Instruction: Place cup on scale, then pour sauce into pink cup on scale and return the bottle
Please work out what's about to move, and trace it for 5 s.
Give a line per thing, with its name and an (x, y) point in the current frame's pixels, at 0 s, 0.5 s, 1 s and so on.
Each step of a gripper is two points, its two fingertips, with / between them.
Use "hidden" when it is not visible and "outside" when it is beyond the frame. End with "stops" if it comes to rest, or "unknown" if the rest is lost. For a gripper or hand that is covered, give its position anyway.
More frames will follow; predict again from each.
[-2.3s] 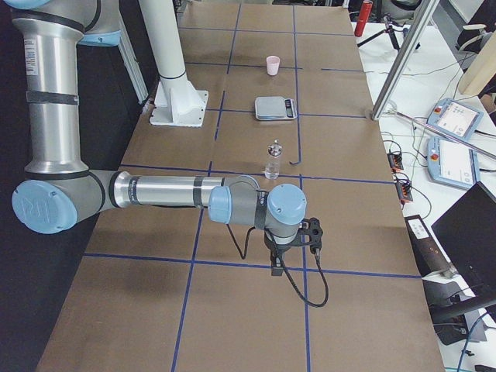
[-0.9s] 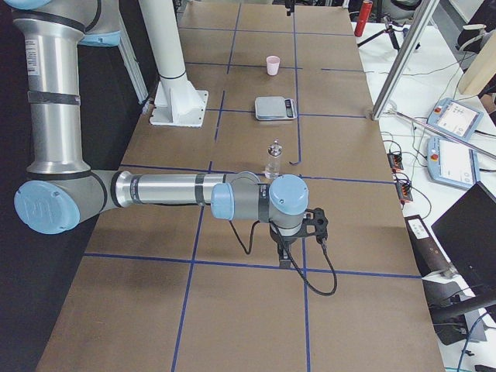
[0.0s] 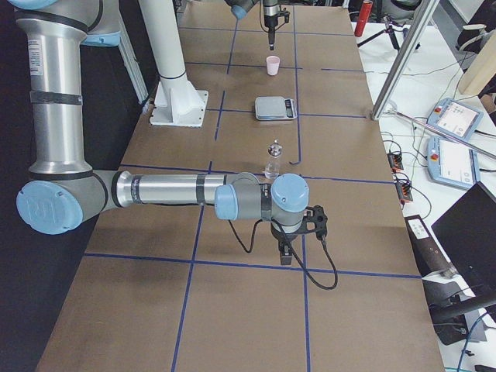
pink cup: (273, 65) (273, 65) (273, 65) (273, 64) (273, 66) (274, 76) (275, 86) (273, 91) (271, 94) (270, 96) (268, 98)
robot's left gripper: (273, 46)/(272, 53) (275, 52)/(275, 60) (274, 56)/(273, 62) (273, 61)/(273, 62) (274, 58)/(274, 59) (280, 61)/(280, 61) (274, 81)/(274, 81) (270, 91)/(270, 91) (269, 94)/(269, 94) (270, 87)/(272, 93) (278, 67)/(281, 74)
robot's right gripper: (282, 230)/(284, 258) (283, 229)/(285, 257) (283, 229)/(286, 256) (283, 228)/(286, 256) (283, 228)/(286, 256) (284, 228)/(286, 256) (283, 229)/(286, 256) (283, 228)/(286, 256) (284, 228)/(286, 255) (284, 227)/(287, 254) (285, 211)/(288, 238)

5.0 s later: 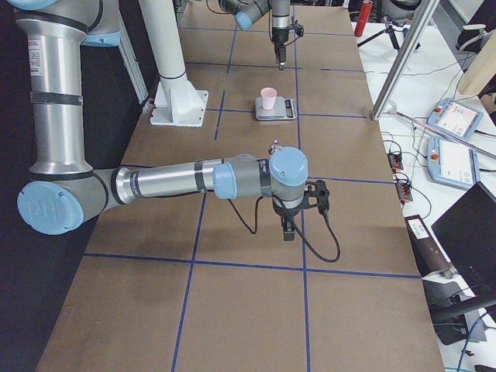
clear glass sauce bottle: (273, 161) (273, 161) (273, 161) (273, 161) (273, 161) (273, 161) (273, 161) (273, 161) (275, 148) (278, 131) (281, 116)
robot's left gripper: (279, 66)/(282, 72) (290, 45)/(292, 51) (301, 24)/(300, 30) (303, 12)/(300, 20) (303, 12)/(299, 19) stops
robot's right gripper: (285, 208)/(288, 235) (267, 150)/(267, 175) (259, 121)/(255, 141) (256, 127)/(251, 144) (265, 127)/(262, 143) (271, 140)/(268, 155) (273, 152)/(271, 166) (275, 157)/(273, 171) (279, 157)/(278, 167) (282, 136)/(284, 145) (284, 114)/(289, 118)

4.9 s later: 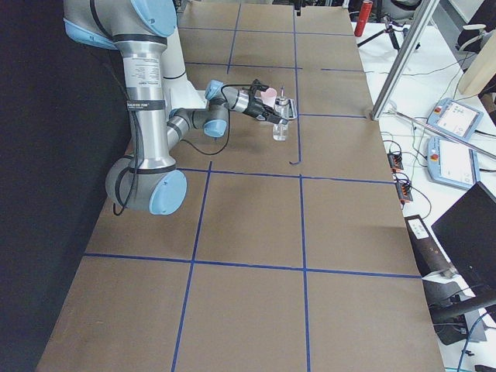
clear glass sauce bottle: (281, 118) (283, 109) (286, 101) (287, 98) (289, 95) (288, 91) (284, 89) (280, 92) (280, 96) stops
robot's left gripper: (305, 9)/(300, 17) outside/(300, 5) stops
robot's right gripper: (283, 118)/(287, 124) (287, 107)/(293, 106) (288, 107)/(292, 99) (290, 108)/(294, 96) (292, 104)/(294, 90) (292, 98)/(293, 84) (285, 96)/(287, 81) (283, 99)/(284, 84) (281, 100)/(284, 87) (280, 104)/(284, 93) (280, 103)/(284, 97)

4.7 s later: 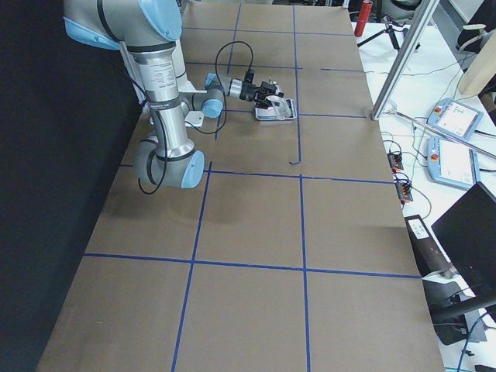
clear glass sauce bottle: (279, 103) (280, 98) (280, 106) (280, 124) (280, 145) (280, 159) stops
robot's right gripper: (280, 106)/(284, 96) (282, 100)/(286, 98) (283, 108)/(285, 114) (283, 125)/(283, 135) (285, 145)/(283, 156) (286, 156)/(283, 167) (286, 159)/(284, 170) (285, 159)/(283, 170) (283, 156)/(281, 171) (276, 152)/(274, 168) (265, 151)/(264, 164)

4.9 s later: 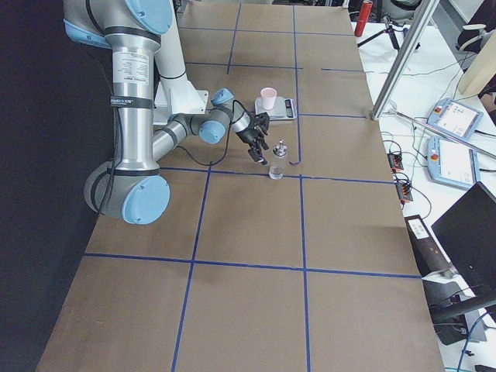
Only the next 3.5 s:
robot's left gripper: outside outside outside/(299, 0) outside/(295, 1) outside/(288, 3) outside outside outside
robot's right gripper: (268, 150)/(266, 164) (257, 146)/(258, 159) (256, 141)/(261, 159) (266, 183)/(276, 205) (267, 218)/(278, 242) (269, 236)/(276, 262) (274, 234)/(279, 260) (276, 233)/(280, 259)

